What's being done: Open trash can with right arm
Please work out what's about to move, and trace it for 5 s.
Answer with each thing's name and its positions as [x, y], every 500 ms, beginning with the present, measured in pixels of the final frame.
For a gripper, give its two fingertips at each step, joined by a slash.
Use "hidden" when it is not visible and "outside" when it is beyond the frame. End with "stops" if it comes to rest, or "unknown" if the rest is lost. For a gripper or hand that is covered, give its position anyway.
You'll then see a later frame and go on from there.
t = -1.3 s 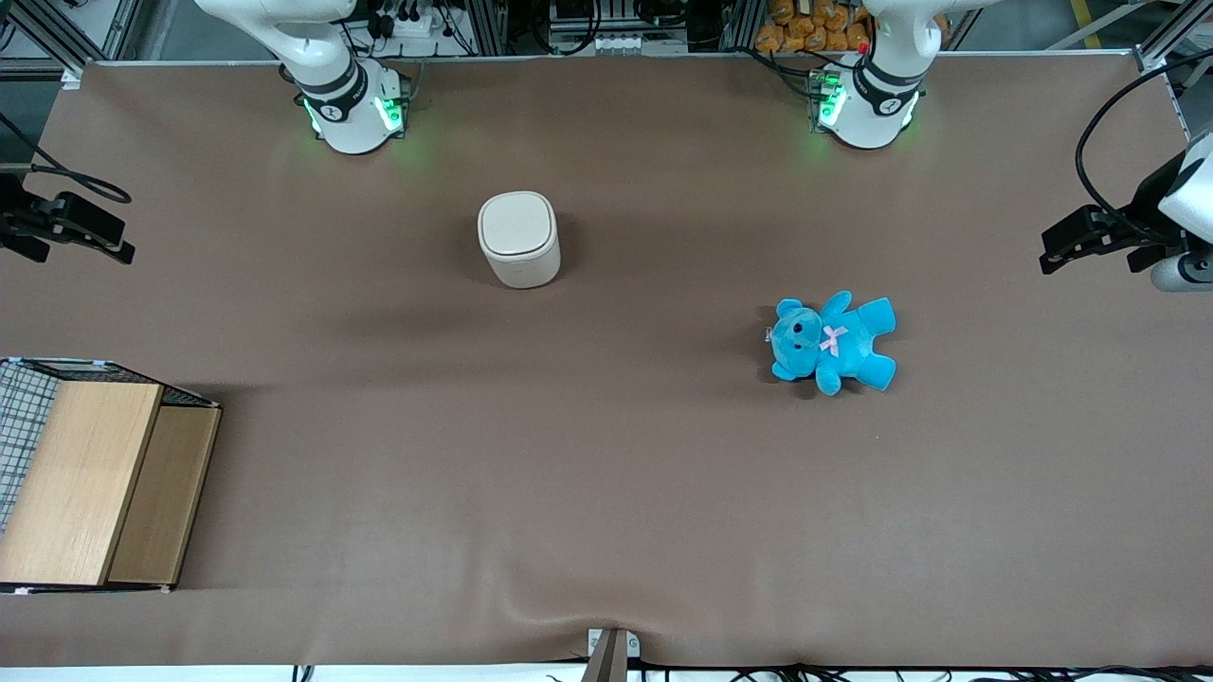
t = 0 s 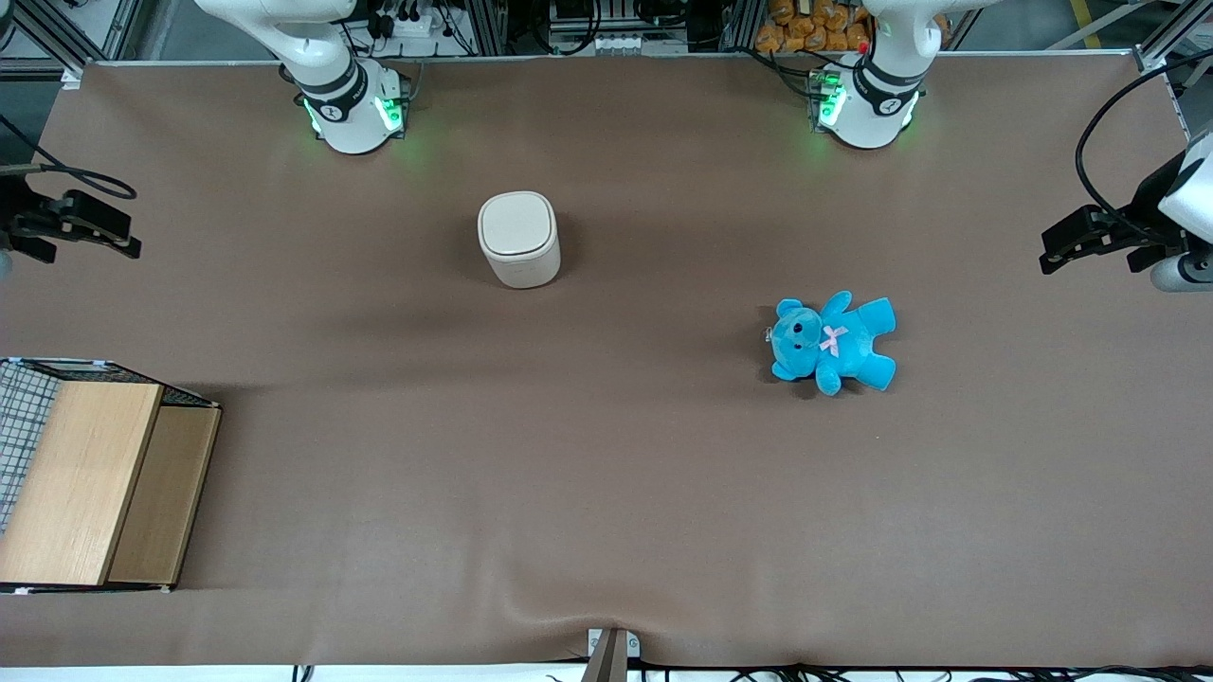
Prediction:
gripper: [58, 257]/[136, 252] [126, 258]/[198, 255] [236, 244]/[287, 239] [332, 241]/[357, 238] [402, 229]/[409, 228] [444, 230]/[445, 230] [473, 225]/[473, 225] [484, 227]/[484, 227] stops

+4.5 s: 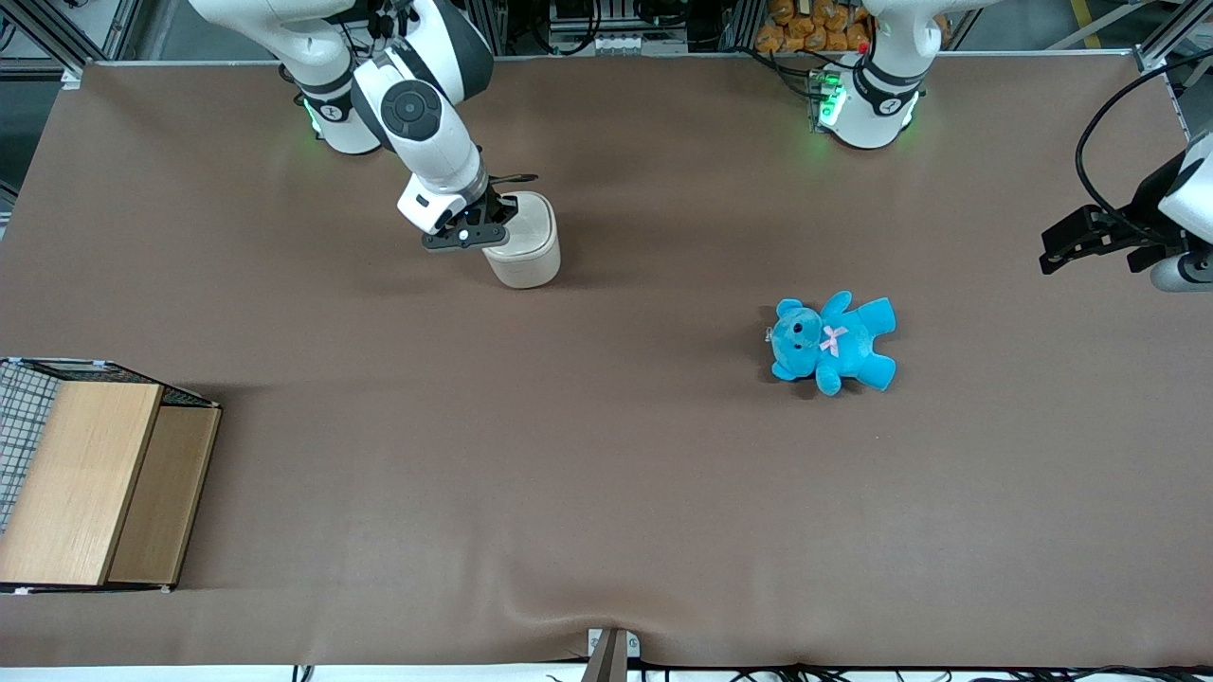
gripper: [491, 231]/[492, 231] [491, 224]/[492, 224] [504, 213]/[504, 213] [504, 189]/[526, 190] [428, 204]/[490, 211] [325, 242]/[385, 254] [256, 253]/[317, 264] [180, 251]/[248, 260] [80, 239]/[154, 245] [50, 222]/[127, 230] [48, 226]/[126, 233]

